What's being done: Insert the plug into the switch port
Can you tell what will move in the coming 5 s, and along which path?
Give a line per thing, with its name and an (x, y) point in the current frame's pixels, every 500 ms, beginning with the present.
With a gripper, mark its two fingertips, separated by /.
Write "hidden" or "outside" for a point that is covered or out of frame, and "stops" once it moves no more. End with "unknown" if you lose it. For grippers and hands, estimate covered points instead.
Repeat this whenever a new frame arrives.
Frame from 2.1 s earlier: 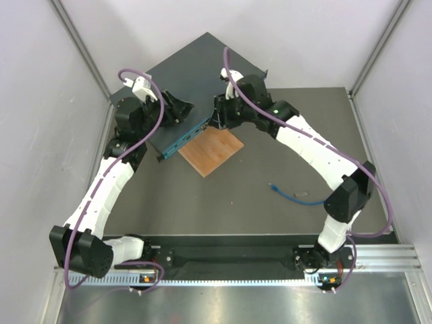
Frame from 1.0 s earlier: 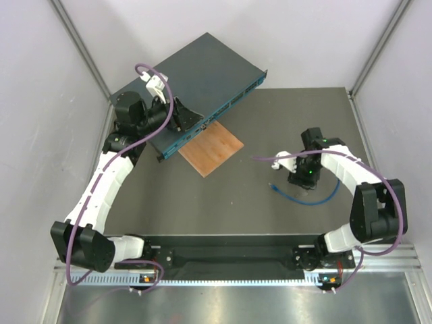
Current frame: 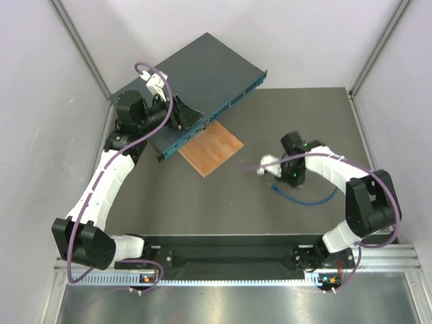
small silver transceiver module: (298, 186) (269, 119) (238, 114) (226, 119) (227, 120) (234, 136) (242, 157) (242, 160) (242, 160) (240, 158) (231, 144)
robot's left gripper: (194, 112)/(203, 114) (199, 104)/(206, 106) (219, 114)/(230, 128) (226, 121)/(233, 130) (226, 124)/(227, 125) (242, 154)/(242, 155) (244, 171)/(245, 171) (244, 175)/(244, 175) (244, 174)/(245, 174) (243, 169)/(245, 171) (195, 99)/(207, 102)
robot's right gripper: (294, 185)/(294, 183) (266, 107)/(267, 106) (237, 108)/(237, 109) (226, 113)/(226, 113) (225, 119)/(229, 118) (257, 147)/(261, 123) (252, 170)/(248, 154) (251, 164)/(248, 151) (248, 165)/(245, 156) (246, 156)/(246, 154) (237, 150)/(238, 149)

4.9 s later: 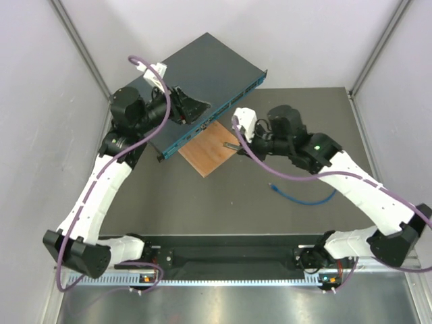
small silver transceiver module: (232, 146) (225, 134) (215, 127) (214, 128) (212, 130) (211, 130) (210, 129) (210, 128) hidden hidden hidden
robot's left gripper: (198, 100)/(209, 103) (178, 109)/(194, 109) (178, 110)/(195, 109) (180, 110)/(195, 109) stops
robot's right gripper: (239, 150)/(239, 148) (229, 140)/(231, 139) (220, 133)/(221, 132) (219, 135)/(220, 134) (218, 136)/(219, 136) (216, 135)/(218, 134) stops

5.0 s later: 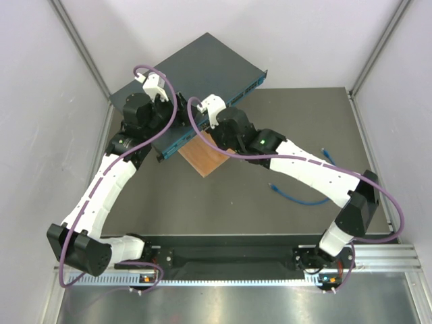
robot's right gripper: (214, 135)/(216, 134) (212, 132)/(214, 131) (211, 131)/(212, 130) (207, 129)/(210, 126) (220, 137)/(229, 128) (214, 136)/(220, 130) (211, 129)/(215, 126) (210, 127)/(211, 125) (209, 126)/(209, 125) (208, 125)/(209, 125) (241, 143)/(256, 131)

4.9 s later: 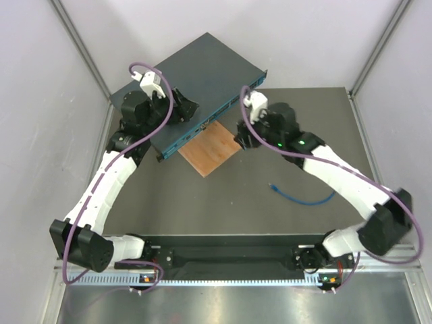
blue ethernet cable: (317, 188) (317, 188) (317, 188) (309, 180) (297, 161) (285, 160) (282, 160) (279, 165) (274, 172) (268, 171) (263, 170)
robot's left gripper: (182, 107)/(197, 104) (183, 108)/(199, 108) (182, 109)/(197, 109) (188, 111)/(201, 113) (219, 130)/(226, 135) (238, 144)/(244, 150) (242, 145)/(246, 150) (245, 149)/(246, 151) (244, 157)/(244, 159) stops
robot's right gripper: (235, 138)/(246, 130) (278, 186)/(288, 170) (286, 203)/(291, 192) (280, 180)/(281, 180) (270, 156)/(270, 155) (264, 158)/(264, 157) (260, 159)/(260, 159) (259, 162)/(259, 160) (256, 168)/(260, 152) (249, 168)/(250, 161) (246, 162)/(246, 162)

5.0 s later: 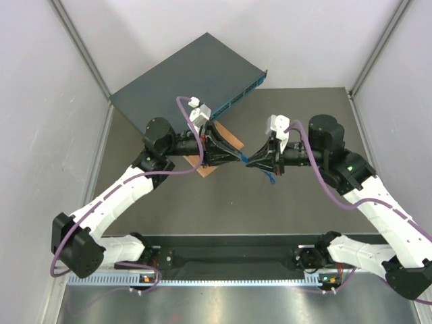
blue ethernet cable: (263, 170) (261, 166) (255, 161) (247, 158) (241, 156) (239, 155) (239, 155) stops
robot's left gripper: (242, 154)/(242, 157) (212, 107)/(223, 114) (172, 111)/(191, 111) (157, 107)/(177, 104) (151, 106)/(169, 99) stops
robot's right gripper: (246, 162)/(246, 161) (239, 162)/(239, 161) (222, 145)/(223, 145) (217, 145)/(217, 145) (212, 144)/(212, 143) (210, 140)/(211, 140) (209, 142)/(209, 141) (206, 139)/(207, 139) (205, 139)/(206, 139) stops

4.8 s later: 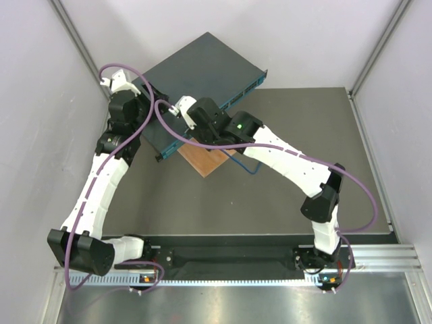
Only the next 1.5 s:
robot's left gripper: (151, 106)/(167, 97) (151, 107)/(172, 100) (149, 116)/(172, 117) unknown
robot's right gripper: (205, 138)/(205, 137) (207, 147)/(219, 132) (260, 120)/(284, 106) unknown

